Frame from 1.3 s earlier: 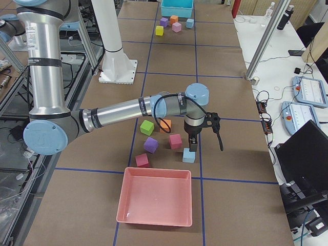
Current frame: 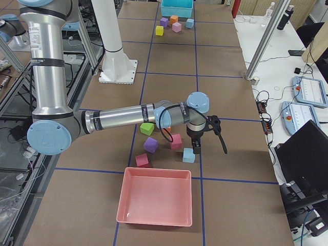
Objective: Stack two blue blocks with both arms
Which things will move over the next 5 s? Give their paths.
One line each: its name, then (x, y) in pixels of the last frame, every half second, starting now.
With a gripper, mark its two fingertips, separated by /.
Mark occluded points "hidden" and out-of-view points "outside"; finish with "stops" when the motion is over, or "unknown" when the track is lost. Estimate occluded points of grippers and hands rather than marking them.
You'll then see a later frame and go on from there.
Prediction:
light blue block: (189, 155) (189, 155) (189, 155) (189, 155) (189, 155) (189, 155) (189, 155) (189, 155) (189, 156) (190, 154) (192, 149)
robot's left gripper: outside/(194, 1) (195, 3)/(194, 7) (195, 5)/(194, 10) stops
robot's right gripper: (192, 136)/(195, 152) (189, 137)/(193, 152) (195, 142)/(197, 156) (198, 138)/(199, 152) (196, 142)/(197, 156) (194, 146)/(195, 160) (192, 147)/(193, 161) (189, 149)/(191, 163) (188, 151)/(190, 162) (189, 151)/(190, 160) (191, 146)/(192, 155)

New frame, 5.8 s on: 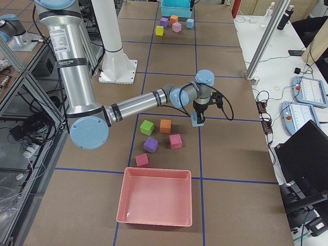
light blue block: (198, 119) (195, 102) (188, 90) (183, 80) (179, 75) (175, 72) (172, 69) (170, 68) (169, 69) stops
robot's left gripper: (192, 6)/(190, 11) (190, 8)/(189, 13) (189, 13)/(188, 18) (191, 14)/(190, 19) (192, 17)/(191, 21) (193, 18)/(191, 22) (191, 18)/(190, 23) (190, 19)/(189, 24) (189, 21)/(188, 25) stops
robot's right gripper: (197, 119)/(199, 127) (194, 95)/(196, 102) (188, 84)/(189, 90) (183, 77)/(183, 83) (179, 73)/(178, 79) (176, 67)/(175, 72) (173, 65)/(172, 70) (171, 66)/(169, 70) (169, 67)/(168, 71) stops

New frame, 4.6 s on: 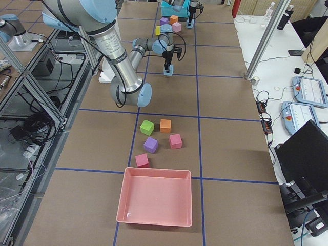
light blue block: (190, 23) (192, 24) (194, 24) (195, 24) (196, 22) (193, 28) (192, 31) hidden hidden hidden hidden
robot's left gripper: (189, 22)/(188, 26) (191, 23)/(190, 26) (193, 24)/(193, 27) (193, 24)/(194, 26) (194, 22)/(195, 25) (192, 26)/(193, 28) (186, 40)/(187, 43) (180, 49)/(181, 52) (175, 54)/(176, 58) (171, 57)/(171, 61) (169, 60)/(168, 64)
robot's right gripper: (169, 68)/(168, 72) (169, 68)/(167, 73) (170, 69)/(169, 73) (171, 68)/(170, 73) (173, 64)/(172, 72) (178, 68)/(177, 77) (186, 76)/(185, 85) (188, 79)/(188, 89) stops

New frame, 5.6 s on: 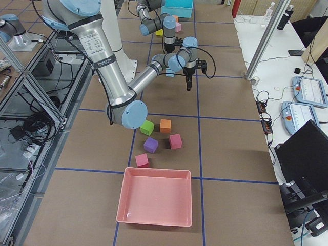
robot's left gripper: (169, 63)/(169, 67) (170, 63)/(169, 67) (171, 63)/(170, 67) (171, 63)/(170, 67) (171, 63)/(171, 67) (172, 60)/(171, 66) (178, 55)/(177, 61) (189, 43)/(189, 49) (199, 22)/(198, 26) (199, 2)/(197, 6) outside
robot's right gripper: (188, 81)/(189, 90) (188, 81)/(188, 90) (187, 81)/(188, 90) (187, 81)/(188, 90) (187, 81)/(188, 90) (187, 81)/(188, 90) (187, 79)/(188, 89) (192, 86)/(194, 96) (200, 98)/(202, 110) (202, 113)/(203, 128) (191, 132)/(191, 148)

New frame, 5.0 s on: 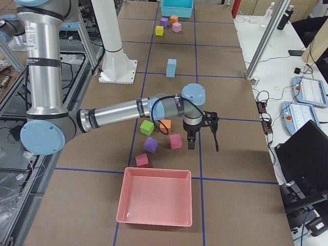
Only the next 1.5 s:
robot's right gripper: (192, 131)/(192, 147) (182, 142)/(181, 159) stops

